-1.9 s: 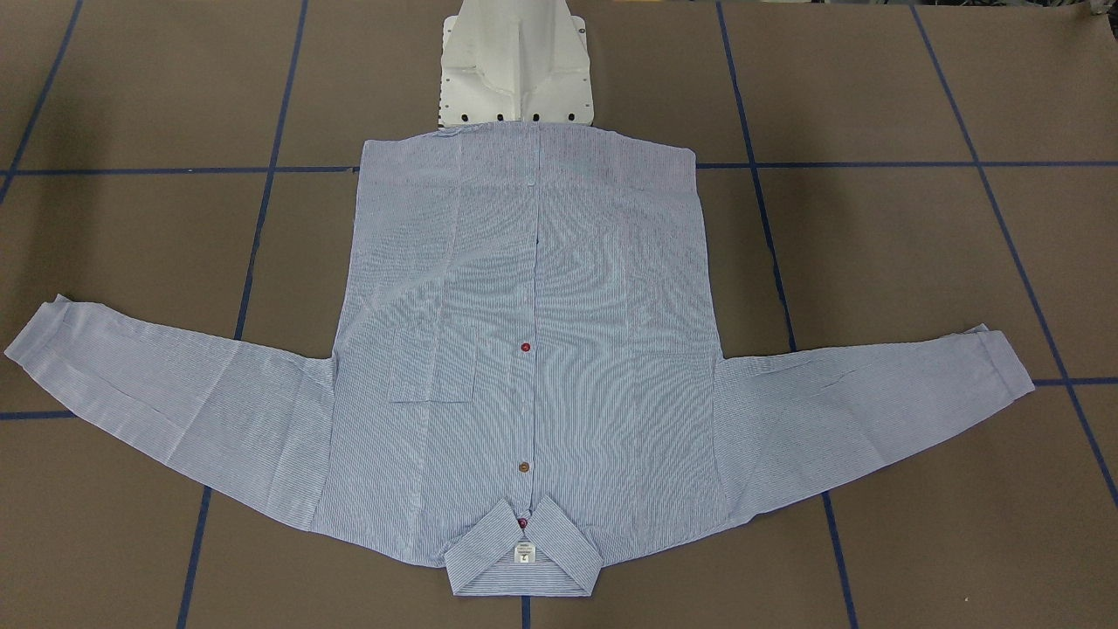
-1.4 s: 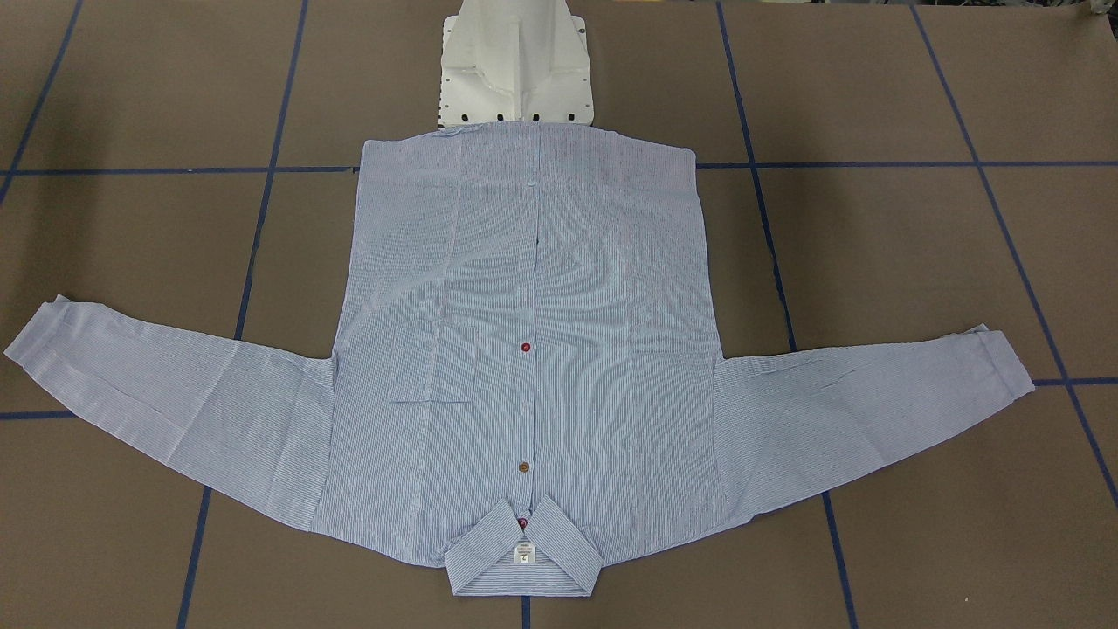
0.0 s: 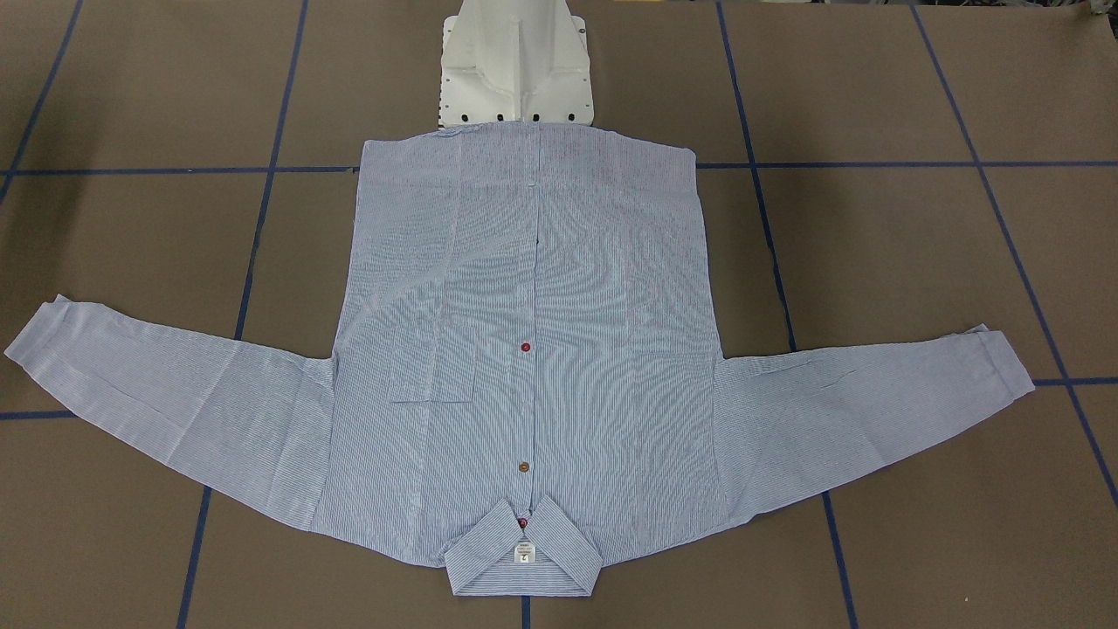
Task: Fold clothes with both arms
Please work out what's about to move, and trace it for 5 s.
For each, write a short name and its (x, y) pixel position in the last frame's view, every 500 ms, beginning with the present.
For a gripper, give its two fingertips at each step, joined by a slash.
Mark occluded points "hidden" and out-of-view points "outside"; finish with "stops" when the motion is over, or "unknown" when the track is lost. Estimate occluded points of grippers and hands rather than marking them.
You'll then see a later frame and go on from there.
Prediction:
light blue striped shirt: (524, 362) (524, 362) (524, 362) (524, 362) (524, 362) (524, 362) (524, 362) (525, 362) (526, 362) (540, 363) (555, 364)
robot's right gripper: outside outside (56, 316)/(9, 298) (71, 323)/(30, 298) (76, 323)/(43, 297) (67, 315)/(39, 293) (66, 314)/(43, 295) (68, 313)/(53, 301) (75, 310)/(75, 310) (133, 332)/(133, 332) (305, 361)/(305, 361)

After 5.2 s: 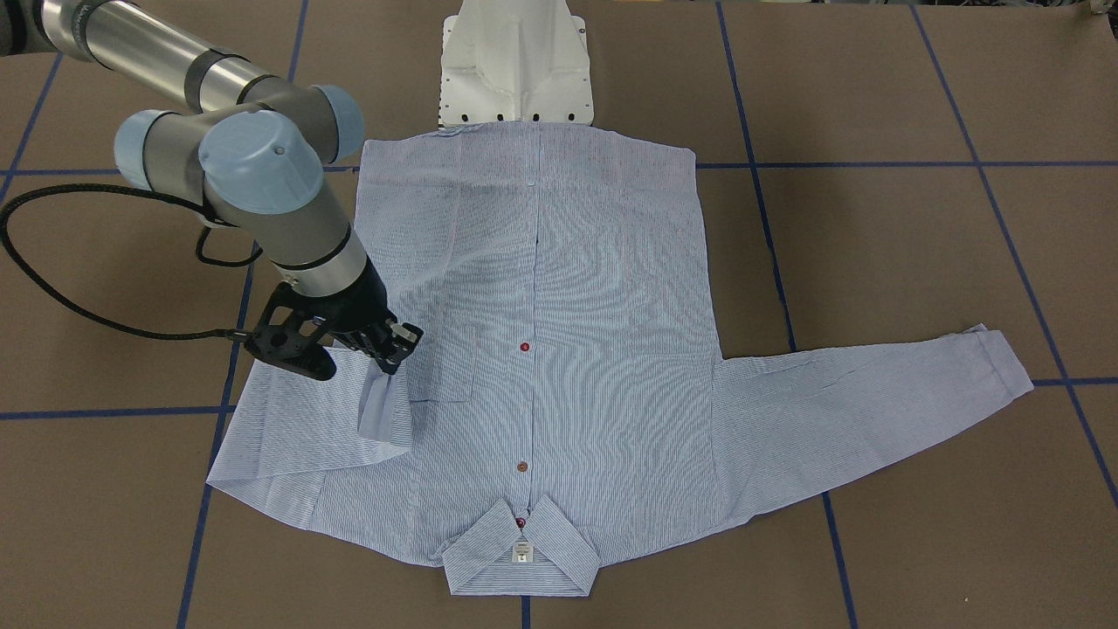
robot's left gripper: outside outside outside outside outside outside outside/(1104, 244) outside/(1067, 298) (1056, 337)/(1005, 336) (1019, 336)/(980, 337) (1006, 336)/(985, 338)
robot's right gripper: (384, 368)/(384, 368) (500, 369)/(500, 369) (548, 367)/(548, 367) (573, 365)/(573, 365) (585, 367)/(585, 367) (599, 362)/(595, 362) (651, 353)/(593, 347) (634, 365)/(570, 354) (556, 387)/(495, 371) (506, 389)/(449, 371) (502, 390)/(445, 372)

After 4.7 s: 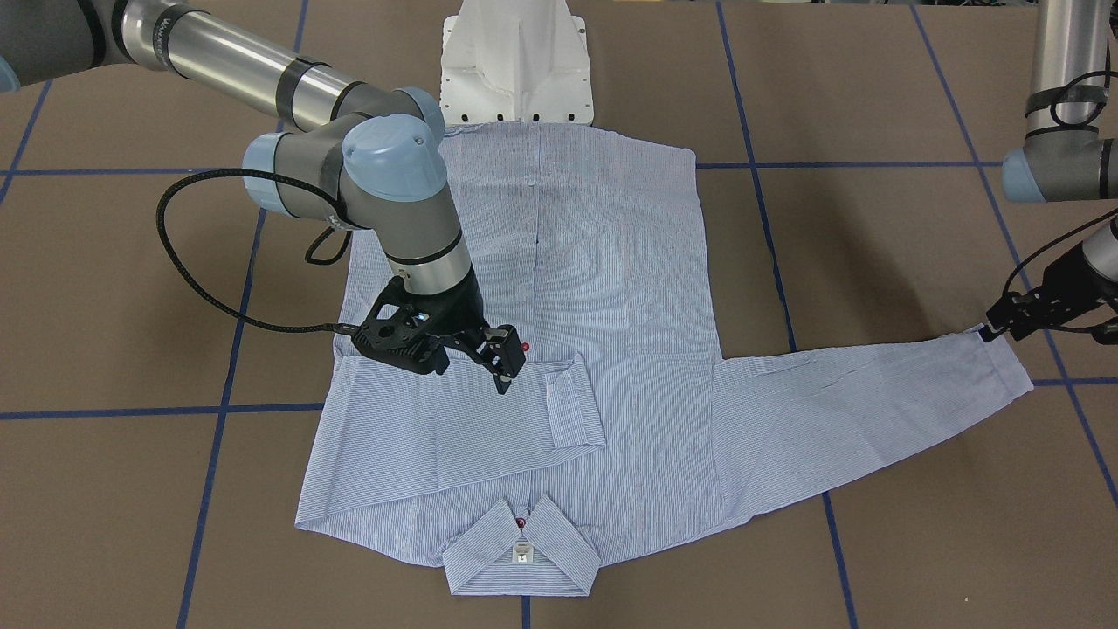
light blue striped shirt: (583, 362) (583, 362) (580, 362) (576, 362) (557, 359) (531, 354) (522, 353) stops
robot's left gripper: (1015, 336)/(981, 337) (999, 337)/(987, 338) (969, 329)/(969, 329) (899, 356)/(899, 356) (667, 328)/(667, 328) (505, 287)/(505, 287) (462, 316)/(461, 316) (418, 338)/(418, 338) (395, 315)/(385, 315) (404, 292)/(347, 287) (526, 228)/(470, 213)
robot's right gripper: (503, 390)/(446, 372) (502, 389)/(445, 372) (480, 391)/(425, 373) (356, 372)/(296, 357) (227, 353)/(167, 338) (163, 331)/(102, 315) (154, 332)/(94, 315) (147, 331)/(87, 313) (145, 330)/(84, 312) (149, 323)/(89, 306) (204, 285)/(155, 264)

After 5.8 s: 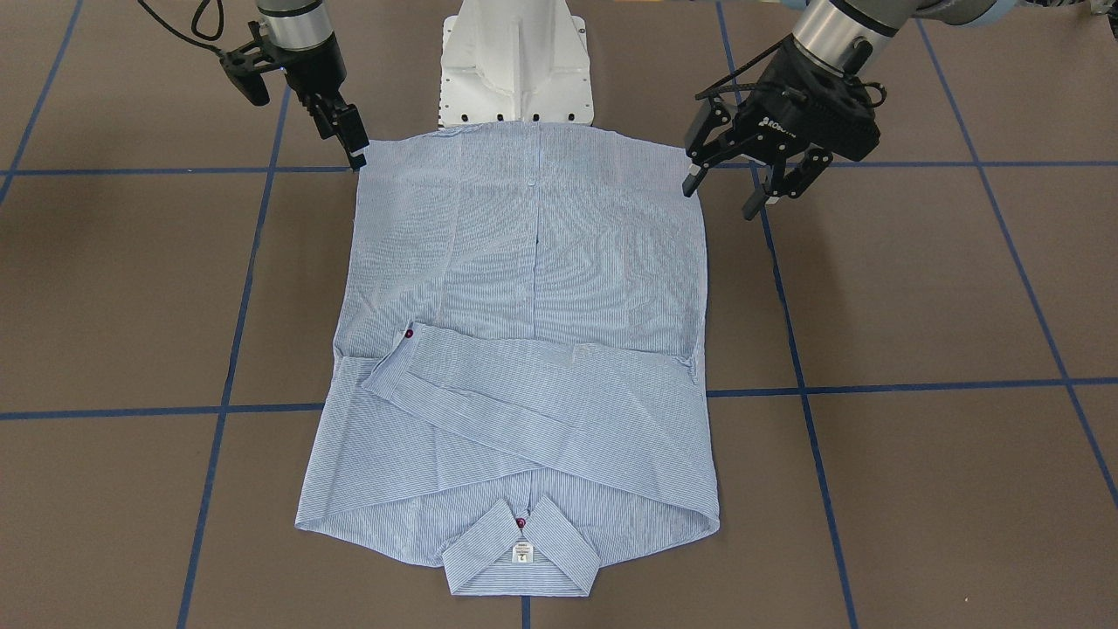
robot's left gripper: (741, 217)/(686, 195) (776, 203)/(722, 183) (780, 195)/(726, 174) (780, 196)/(726, 175) (781, 197)/(726, 178) (762, 187)/(712, 177) (695, 133)/(655, 135) (685, 126)/(654, 134) (684, 135)/(655, 143) (679, 142)/(653, 149) (677, 144)/(655, 150)
robot's right gripper: (358, 170)/(329, 142) (372, 159)/(351, 130) (382, 160)/(361, 134) (380, 158)/(365, 139) (371, 144)/(371, 144) (352, 136)/(352, 135) stops

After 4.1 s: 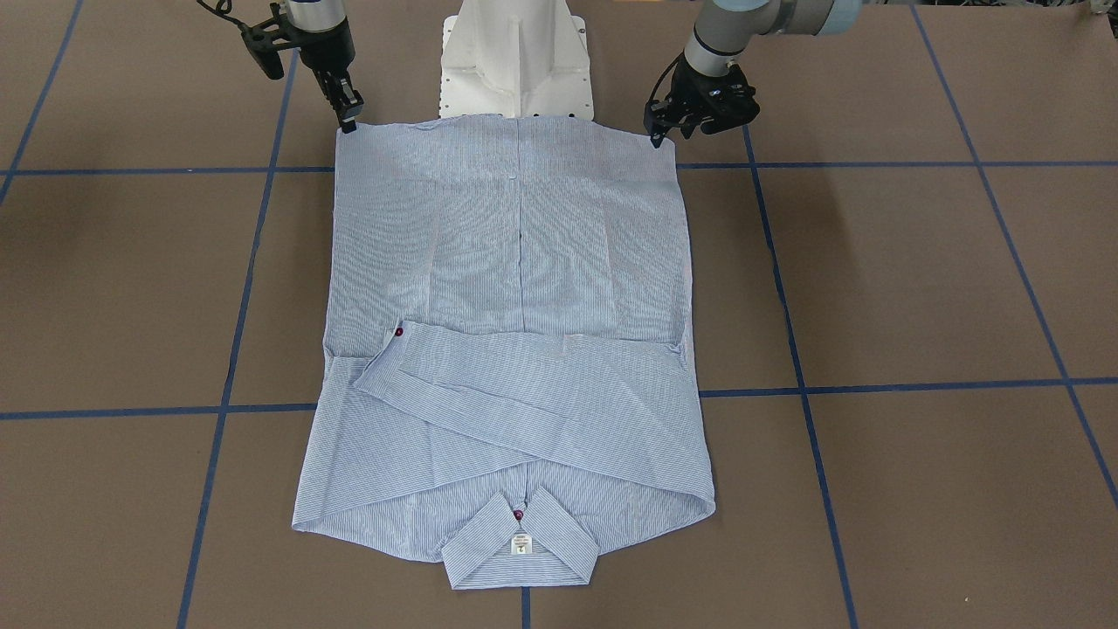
light blue striped shirt: (508, 346) (508, 346) (508, 346) (508, 346) (508, 346) (508, 346) (508, 346) (508, 345) (509, 357) (510, 403) (510, 417)
robot's left gripper: (682, 137)/(654, 145) (678, 143)/(654, 150) (676, 144)/(655, 150) (675, 144)/(656, 150) (674, 145)/(656, 150) (671, 146)/(655, 151) (662, 147)/(661, 147) (650, 124)/(649, 125) (654, 178)/(653, 178) (696, 273)/(696, 273) (718, 373)/(717, 373)
robot's right gripper: (350, 133)/(349, 132) (350, 132)/(349, 132) (350, 131)/(349, 131) (349, 131)/(349, 131) (348, 131)/(348, 130) (349, 130)/(348, 129) (350, 129)/(349, 128) (347, 132)/(347, 131) (340, 165)/(339, 164) (328, 275)/(327, 274) (312, 385)/(312, 384)

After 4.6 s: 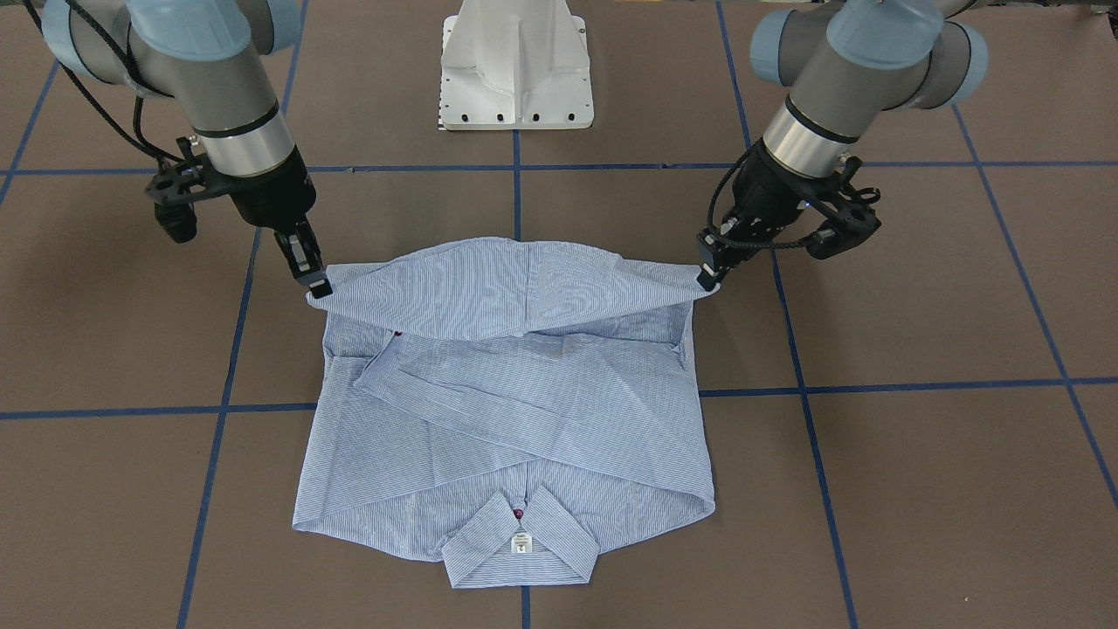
light blue striped shirt: (510, 409) (510, 418) (510, 427) (510, 433) stops
robot's left gripper: (702, 282)/(702, 282) (718, 384)/(717, 384) (705, 450)/(704, 451) (704, 477)/(703, 478) (711, 493)/(710, 493) (729, 491)/(725, 494) (745, 480)/(727, 493) (751, 456)/(730, 465) (759, 441)/(739, 450) (767, 438)/(748, 446) (772, 438)/(753, 445)
robot's right gripper: (325, 288)/(325, 287) (312, 398)/(311, 397) (301, 489)/(301, 488) (293, 512)/(293, 511) (304, 521)/(303, 519) (302, 546)/(288, 512) (300, 473)/(280, 426) (304, 362)/(285, 322) (325, 326)/(308, 291) (339, 327)/(322, 295) (347, 338)/(331, 308)

